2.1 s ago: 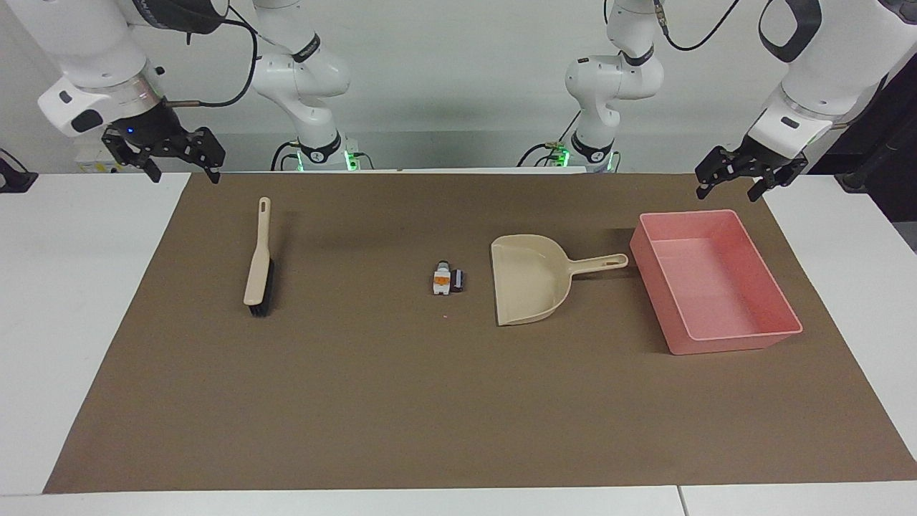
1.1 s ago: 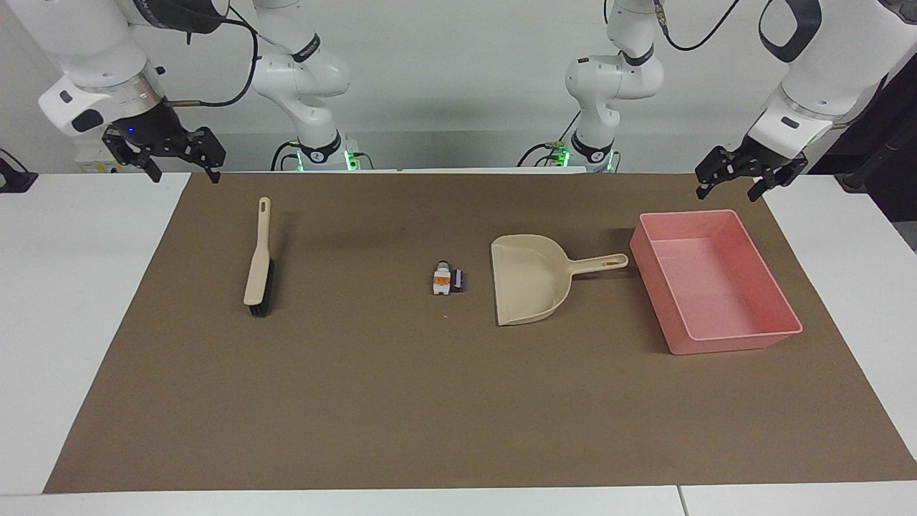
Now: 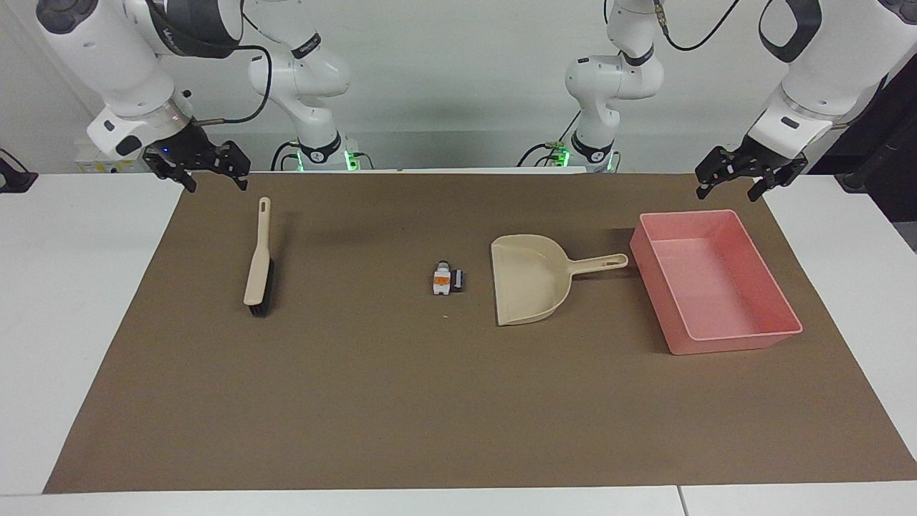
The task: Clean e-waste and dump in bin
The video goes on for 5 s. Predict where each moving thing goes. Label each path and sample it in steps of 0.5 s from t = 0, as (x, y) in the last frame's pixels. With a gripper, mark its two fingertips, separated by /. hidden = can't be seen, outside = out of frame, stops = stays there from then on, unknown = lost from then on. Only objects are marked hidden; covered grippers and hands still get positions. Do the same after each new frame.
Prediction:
beige hand brush: (259, 262) (259, 262) (259, 262) (259, 262) (259, 262) (259, 262) (260, 262) (264, 262) (266, 261) (313, 253) (346, 252)
robot's left gripper: (704, 195)/(752, 196) (703, 195)/(751, 197) (673, 196)/(723, 213) (642, 200)/(674, 230) (593, 232)/(607, 265) (585, 250)/(596, 283) (580, 253)/(593, 284) (575, 254)/(586, 282) (577, 262)/(582, 274) (591, 261)/(595, 272) (584, 255)/(587, 267)
robot's right gripper: (196, 189)/(244, 188) (227, 202)/(269, 199) (238, 218)/(276, 215) (244, 226)/(278, 222) (250, 228)/(280, 224) (255, 228)/(278, 225) (257, 228)/(276, 226) (261, 228)/(271, 227) (263, 223)/(273, 222) (307, 208)/(318, 207) (341, 209)/(352, 208)

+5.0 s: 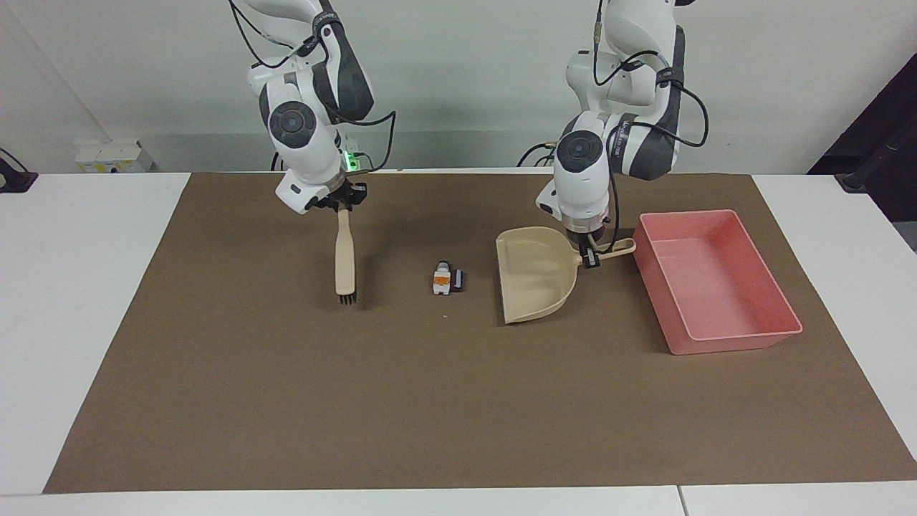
beige hand brush: (345, 252) (363, 252) (381, 256) (395, 261) (417, 261) (435, 263) (457, 261) (475, 261) (486, 258) (476, 252) (407, 249)
beige dustpan: (545, 271) (522, 274) (520, 274) (519, 272) (519, 272) (519, 272) (519, 272) (519, 272) (520, 272) (524, 275) (536, 275)
white and orange switch component: (441, 280) (441, 280) (441, 280) (441, 280) (441, 280) (451, 280) (470, 280) (488, 276) (500, 276) (506, 279) (516, 278)
black capacitor: (457, 280) (457, 280) (457, 280) (457, 280) (457, 280) (467, 281) (486, 278) (503, 278) (513, 280) (518, 283) (528, 283)
robot's left gripper: (584, 255)/(588, 267) (561, 261)/(563, 272) (561, 261)/(563, 273) (560, 260)/(563, 272) (560, 259)/(562, 271) (560, 259)/(562, 271) (560, 259)/(562, 271) (560, 259)/(562, 271) (561, 260)/(563, 271) (565, 265)/(566, 277) (576, 269)/(577, 281)
robot's right gripper: (340, 209)/(351, 209) (356, 211)/(367, 210) (376, 215)/(386, 214) (390, 220)/(400, 220) (414, 224)/(424, 223) (432, 226)/(442, 227) (456, 224)/(465, 224) (479, 225)/(489, 226) (494, 221)/(504, 221) (481, 215)/(491, 216) (412, 203)/(423, 203)

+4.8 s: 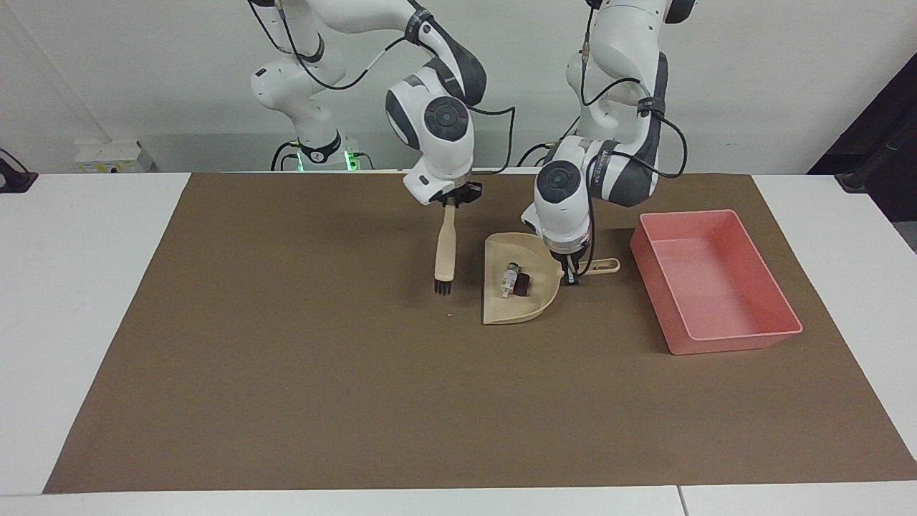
beige hand brush: (446, 245) (334, 256) (244, 261) (253, 264) (257, 264) stops
beige dustpan: (529, 275) (552, 273) (613, 265) (701, 257) (764, 251) (777, 249) (770, 241) (748, 227) (650, 245) (567, 264) (541, 277)
white and orange switch component: (510, 280) (531, 276) (592, 269) (686, 260) (742, 258) (721, 263) hidden hidden hidden hidden hidden
black capacitor: (521, 284) (545, 282) (616, 275) (722, 266) (786, 258) (742, 261) (678, 285) stops
robot's left gripper: (571, 268)/(572, 280) (594, 266)/(597, 278) (659, 254)/(664, 266) (747, 237)/(756, 249) (813, 226)/(823, 238) (835, 225)/(842, 237) (829, 213)/(836, 227) (810, 196)/(818, 209) (709, 222)/(713, 235) (608, 252)/(610, 264) (581, 267)/(583, 279)
robot's right gripper: (446, 206)/(457, 206) (332, 210)/(343, 210) (248, 218)/(258, 217) (255, 222)/(265, 221) (258, 223)/(269, 223) (261, 224)/(271, 224) (253, 224)/(277, 223) (225, 225)/(264, 224) (189, 207)/(236, 205) (163, 167)/(217, 166) (158, 176)/(211, 177)

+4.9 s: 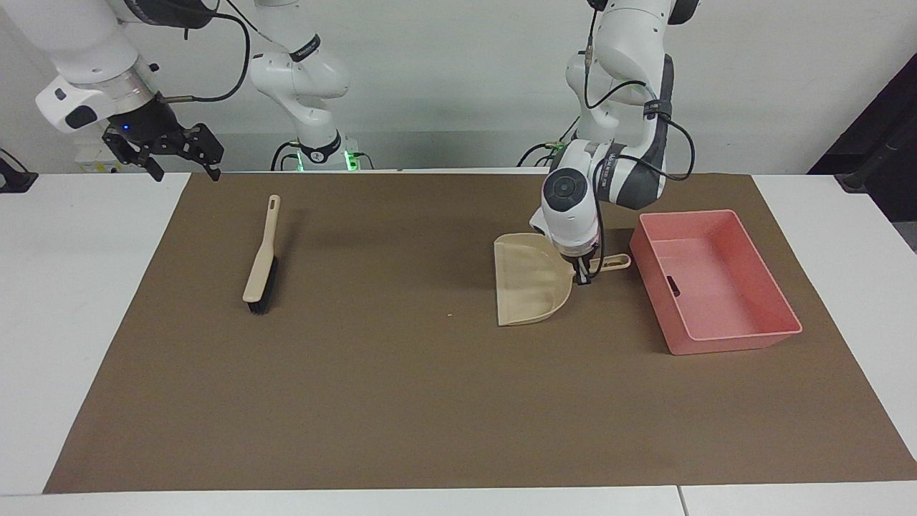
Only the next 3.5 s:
robot's left gripper: (582, 266)/(584, 278) (578, 266)/(580, 278) (574, 251)/(584, 283) (606, 232)/(644, 250) (658, 236)/(704, 237) (717, 200)/(764, 198) (728, 188)/(774, 186) (726, 188)/(772, 187)
robot's right gripper: (160, 177)/(213, 177) (169, 176)/(221, 176) (173, 178)/(226, 179) (189, 179)/(242, 180) stops

